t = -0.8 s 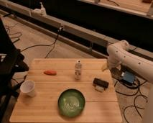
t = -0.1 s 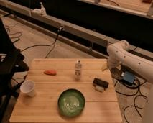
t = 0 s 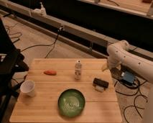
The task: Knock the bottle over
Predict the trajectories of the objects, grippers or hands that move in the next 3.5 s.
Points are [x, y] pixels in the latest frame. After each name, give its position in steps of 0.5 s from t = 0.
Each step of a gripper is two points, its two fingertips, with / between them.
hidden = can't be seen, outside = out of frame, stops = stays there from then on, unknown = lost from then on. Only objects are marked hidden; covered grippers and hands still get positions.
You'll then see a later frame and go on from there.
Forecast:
small clear plastic bottle: [78, 70] [78, 70] [78, 70] [78, 70] [78, 70] [78, 70] [75, 71] [71, 73]
robot's right gripper: [104, 71]/[120, 70] [104, 71]/[120, 70] [106, 71]/[118, 70] [105, 70]/[108, 69] [97, 68]/[97, 68] [87, 67]/[88, 67] [79, 68]/[80, 68] [79, 70]/[80, 70]

